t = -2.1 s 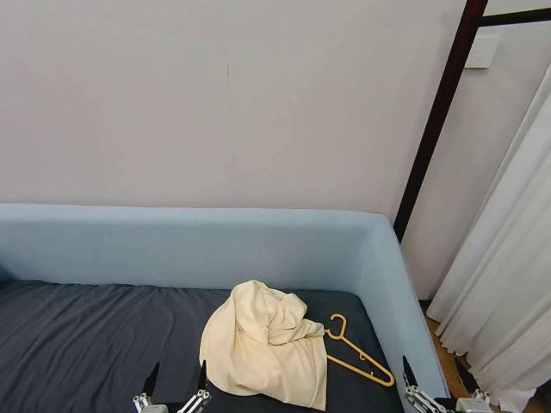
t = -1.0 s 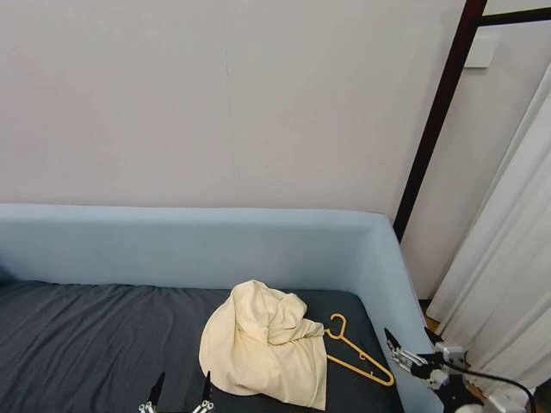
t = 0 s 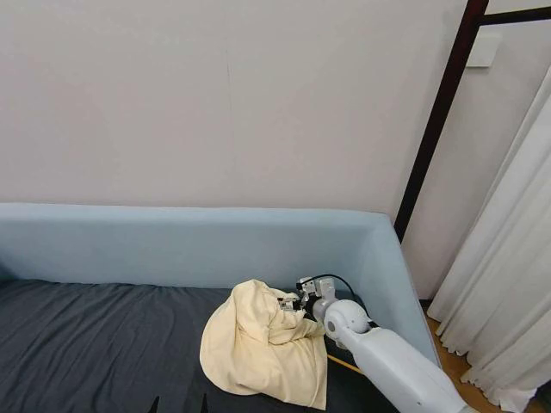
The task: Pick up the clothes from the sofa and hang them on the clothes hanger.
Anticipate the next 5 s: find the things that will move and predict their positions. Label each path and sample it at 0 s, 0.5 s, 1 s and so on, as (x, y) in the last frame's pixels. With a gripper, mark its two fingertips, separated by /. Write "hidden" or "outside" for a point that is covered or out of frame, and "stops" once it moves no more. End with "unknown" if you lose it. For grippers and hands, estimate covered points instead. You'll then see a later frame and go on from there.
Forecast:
cream shirt: (263, 346) (263, 346) (263, 346) (264, 346) (264, 347) (251, 333) (217, 300) (182, 266) (207, 302) (232, 338) (243, 353)
robot's left gripper: (159, 400)/(202, 397) outside/(198, 410) outside/(195, 411) outside/(194, 411) outside/(194, 408) outside/(184, 403) outside/(179, 398) (132, 411)/(175, 394) outside/(179, 405) outside/(185, 406) outside/(187, 407)
robot's right gripper: (304, 293)/(280, 298) (280, 306)/(257, 312) (275, 312)/(256, 317) (271, 316)/(266, 317) (271, 309)/(271, 309) (261, 264)/(261, 264) (220, 208)/(220, 208) (135, 119)/(134, 119) (251, 245)/(251, 245) (330, 313)/(330, 313) (343, 331)/(336, 337)

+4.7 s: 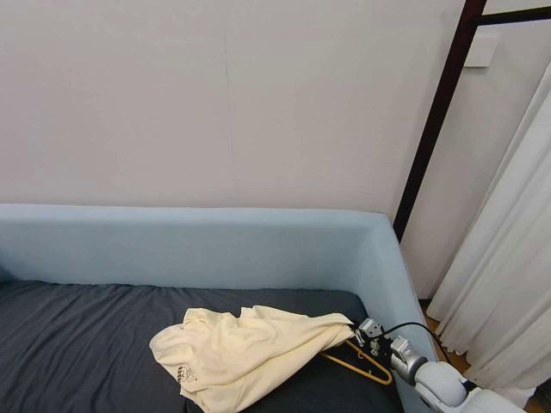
cream shirt: (242, 353) (244, 353) (245, 353) (247, 354) (247, 354) (247, 354) (248, 354) (249, 355) (254, 359) stops
robot's left gripper: outside/(185, 407) outside/(188, 407) outside/(189, 411) outside outside outside outside outside outside/(187, 409) outside/(189, 409) outside/(181, 411)
robot's right gripper: (348, 321)/(347, 322) (353, 329)/(340, 340) (330, 329)/(307, 346) (266, 339)/(242, 358) (256, 324)/(233, 340) (249, 324)/(237, 332) (246, 330)/(246, 330) (271, 338)/(271, 338) (314, 392)/(314, 392) (338, 407)/outside (306, 372)/(278, 377)

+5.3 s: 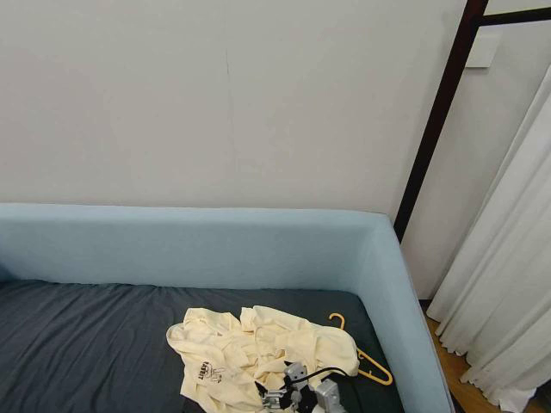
robot's left gripper: outside outside outside outside outside (159, 354)/(196, 364) (165, 324)/(185, 354) (207, 325)/(221, 355) (239, 319)/(250, 349) (255, 318)/(263, 347) (255, 332)/(262, 358)
robot's right gripper: (284, 364)/(258, 382) (257, 357)/(233, 378) (245, 359)/(227, 377) (245, 368)/(237, 376) (244, 376)/(244, 376) (255, 391)/(255, 392) (249, 389)/(249, 389) (255, 394)/(254, 394) (258, 392)/(258, 392) (255, 388)/(255, 388) (254, 385)/(253, 385)

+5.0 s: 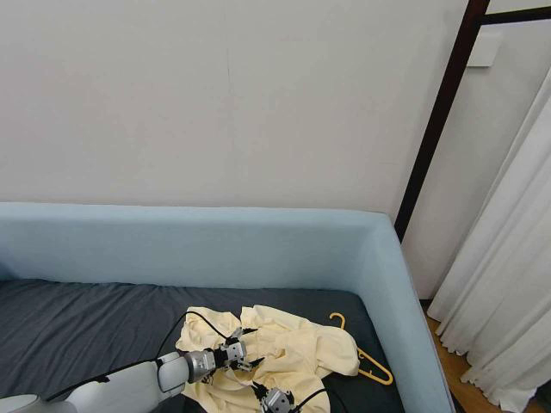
cream shirt: (258, 362) (259, 362) (259, 362) (259, 362) (252, 337) (255, 302) (260, 299) (264, 305) (268, 311) (267, 307) (265, 307)
robot's left gripper: (255, 332)/(262, 358) (262, 343)/(265, 357) (264, 346)/(266, 354) (264, 339)/(264, 339) (256, 273)/(256, 274) (198, 216)/(198, 216) (174, 197)/(175, 197) (195, 193)/(195, 193) (189, 211)/(189, 211) (204, 194)/(204, 195) (188, 206)/(188, 206)
robot's right gripper: (254, 385)/(253, 385) (256, 382)/(256, 382) (260, 380)/(260, 380) (265, 374)/(265, 374) (294, 342)/(294, 342) (330, 270)/(330, 270) (345, 221)/(345, 221) (331, 229)/(331, 229) (362, 219)/(362, 219) (332, 227)/(332, 227) (357, 228)/(357, 228)

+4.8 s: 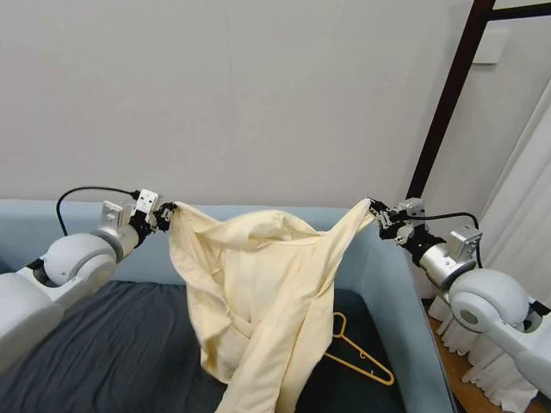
cream shirt: (263, 294) (268, 325) (261, 334) (259, 344) (258, 354) stops
robot's left gripper: (175, 204)/(175, 204) (201, 250)/(201, 250) (183, 279)/(183, 279) (195, 338)/(196, 338) (190, 339)/(193, 341) (163, 341)/(179, 355) (174, 355)/(198, 378) (157, 322)/(176, 345) (169, 326)/(186, 348) (176, 327)/(192, 348) (175, 325)/(191, 346)
robot's right gripper: (368, 201)/(368, 201) (345, 261)/(345, 261) (337, 268)/(337, 268) (332, 326)/(332, 326) (335, 343)/(331, 346) (356, 348)/(340, 366) (354, 357)/(329, 380) (350, 352)/(324, 373) stops

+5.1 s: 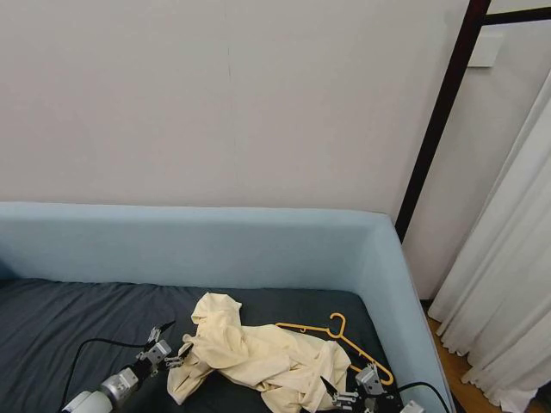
robot's left gripper: (174, 323)/(191, 343) (169, 325)/(185, 344) (180, 326)/(194, 342) (187, 333)/(191, 339) (190, 329)/(191, 329) (193, 299)/(193, 299) (181, 298)/(181, 298) (181, 316)/(181, 316) (184, 326)/(184, 326) stops
robot's right gripper: (350, 355)/(324, 376) (348, 356)/(323, 376) (349, 354)/(323, 374) (349, 353)/(322, 373) (350, 348)/(323, 364) (360, 333)/(333, 342) (378, 327)/(352, 333) (363, 323)/(341, 333) (364, 333)/(346, 347) (357, 342)/(347, 350) (356, 347)/(356, 347)

